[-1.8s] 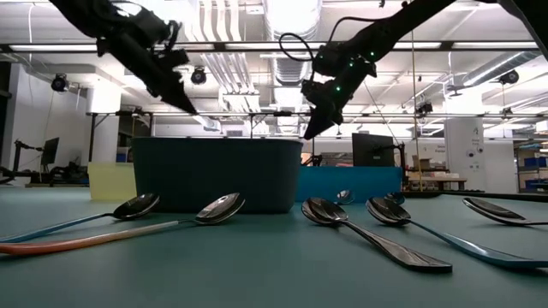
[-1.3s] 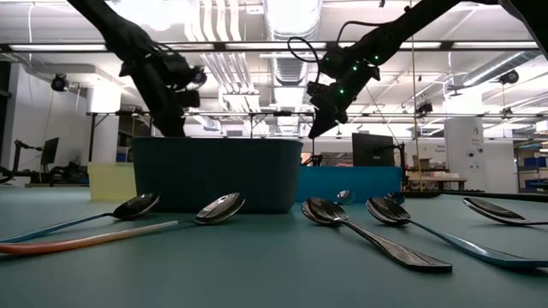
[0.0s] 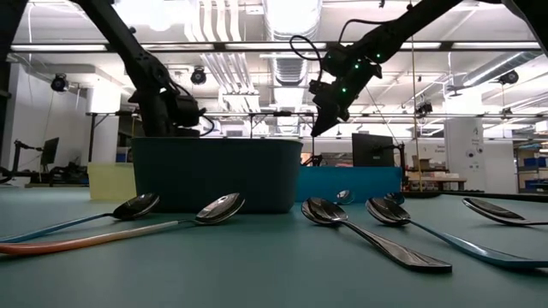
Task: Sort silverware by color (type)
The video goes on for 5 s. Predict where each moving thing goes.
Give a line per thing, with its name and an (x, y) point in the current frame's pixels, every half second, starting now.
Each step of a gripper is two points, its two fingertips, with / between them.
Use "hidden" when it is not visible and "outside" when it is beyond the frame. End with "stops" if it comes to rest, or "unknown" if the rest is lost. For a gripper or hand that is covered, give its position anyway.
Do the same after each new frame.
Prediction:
robot's left gripper: (170, 191)/(169, 190) (170, 190)/(168, 190) (166, 191)/(166, 191) (167, 196)/(167, 196) (174, 193)/(174, 193) (180, 188)/(180, 188) (188, 193)/(188, 193) (204, 160)/(204, 160) (222, 107)/(222, 107) (217, 76)/(217, 76) (214, 53)/(214, 53)
robot's right gripper: (312, 134)/(313, 135) (313, 135)/(314, 135) (313, 135)/(314, 135) (313, 135)/(314, 135) (314, 135)/(315, 135) (314, 135)/(315, 135) (315, 136)/(316, 136) (317, 137)/(319, 138) (332, 137)/(334, 138) (368, 124)/(371, 127) (452, 118)/(454, 121)

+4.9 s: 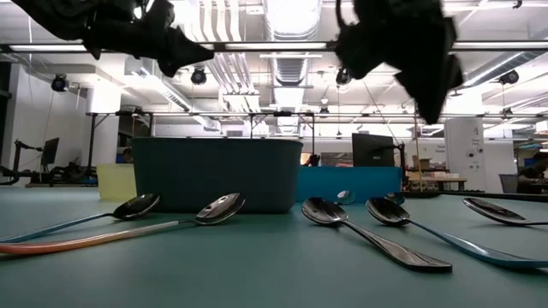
dark metal spoon: (529, 219) (529, 219) (529, 219) (529, 219) (529, 219) (527, 220) (491, 171) (400, 103) (320, 81) (273, 88) (250, 105)
robot's left gripper: (214, 56)/(214, 56) (216, 50)/(216, 50) (216, 52)/(216, 52) (217, 53)/(217, 53) (217, 53)/(217, 53) (217, 53)/(217, 53) (218, 43)/(218, 43) (217, 30)/(217, 30) (204, 50)/(204, 50) (197, 63)/(197, 63) (190, 66)/(190, 66)
robot's right gripper: (434, 117)/(436, 120) outside outside outside (543, 214)/outside outside (529, 180)/(529, 180) (372, 84)/(372, 84) (295, 67)/(295, 67) (260, 76)/(260, 76) (243, 99)/(243, 99)

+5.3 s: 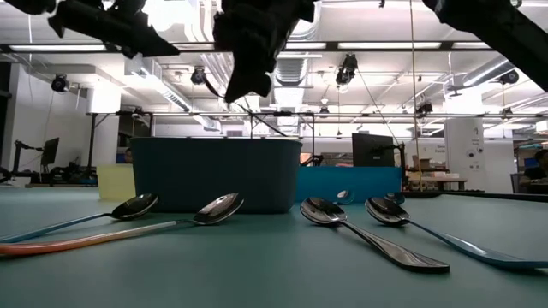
dark metal spoon: (242, 108) (223, 98) (212, 105) (223, 144) (220, 154) (219, 163) (216, 198) hidden hidden hidden hidden
robot's left gripper: (180, 53)/(180, 53) (176, 47)/(176, 47) (177, 44)/(177, 44) (177, 44)/(177, 44) (177, 44)/(177, 44) (177, 44)/(177, 44) (177, 44)/(177, 44) (177, 46)/(177, 46) (186, 42)/(186, 42) (197, 24)/(197, 24) (165, 45)/(165, 45)
robot's right gripper: (231, 98)/(231, 98) (212, 88)/(212, 88) (205, 99)/(205, 99) (216, 136)/(216, 136) (214, 147)/(214, 147) (212, 148)/(212, 148) (212, 141)/(213, 144) (251, 108)/(251, 109) (264, 75)/(264, 75) (292, 55)/(293, 55) (299, 59)/(299, 59)

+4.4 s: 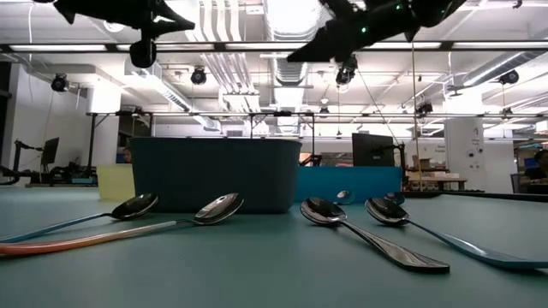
blue-handled spoon: (83, 219) (83, 219) (83, 219) (83, 219) (83, 219) (83, 219) (83, 219) (82, 211) (89, 184) (143, 180) (189, 191)
robot's left gripper: (195, 27)/(195, 27) (166, 46)/(166, 46) (155, 63)/(155, 63) (99, 111)/(99, 111) (70, 165)/(90, 162) (36, 215)/(76, 209) (34, 228)/(72, 231) (49, 223)/(53, 224) (46, 159)/(46, 159) (160, 70)/(160, 70) (188, 85)/(188, 85)
robot's right gripper: (287, 60)/(287, 60) (299, 59)/(299, 59) (299, 58)/(299, 58) (301, 66)/(301, 66) (302, 69)/(302, 69) (302, 69)/(302, 70) (306, 80)/(306, 80) (306, 82)/(306, 82) (307, 82)/(306, 82) (301, 65)/(301, 66) (302, 65)/(302, 67)

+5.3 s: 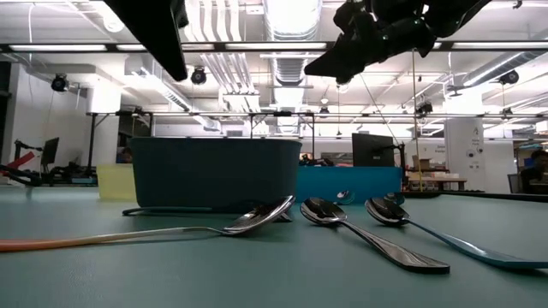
blue-handled spoon: (210, 210) (210, 210) (210, 210) (210, 210) (210, 210) (206, 210) (197, 186) (205, 100) (239, 24) (254, 23) (245, 31)
robot's left gripper: (181, 83)/(181, 83) (194, 171)/(194, 171) (209, 203)/(209, 208) (208, 198)/(208, 211) (212, 210)/(212, 222) (209, 224)/(209, 229) (198, 201)/(198, 201) (214, 104)/(214, 104) (259, 2)/(259, 2) (273, 0)/(273, 0) (244, 18)/(244, 18)
robot's right gripper: (304, 70)/(304, 71) (305, 70)/(305, 71) (306, 70)/(305, 71) (306, 71)/(306, 72) (306, 71)/(306, 73) (306, 72)/(306, 73) (306, 72)/(306, 73) (306, 72)/(306, 73) (303, 65)/(303, 66) (291, 48)/(290, 50) (267, 43)/(269, 44)

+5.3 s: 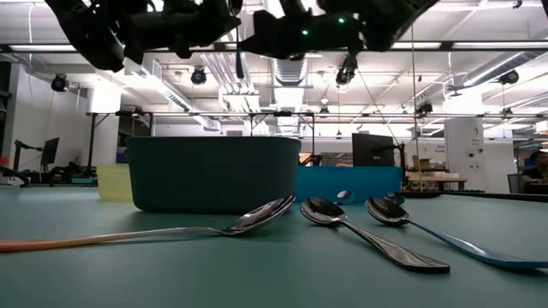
blue-handled spoon: (237, 36) (235, 37) (237, 37) (238, 38) (234, 48) (230, 59) (219, 80) (208, 101) (200, 118) (199, 118) (195, 120)
robot's left gripper: (240, 22)/(240, 22) (237, 22)/(237, 22) (238, 19)/(238, 19) (238, 21)/(239, 20) (225, 20)/(231, 14) (178, 15)/(185, 10) (166, 14)/(174, 10) (186, 69)/(190, 71) (187, 75)/(191, 81) (188, 92)/(190, 98) (189, 95)/(189, 95)
robot's right gripper: (241, 46)/(244, 47) (233, 44)/(241, 45) (230, 40)/(234, 40) (232, 43)/(232, 43) (236, 52)/(236, 52) (227, 67)/(227, 67) (203, 112)/(203, 112) (200, 124)/(200, 124) stops

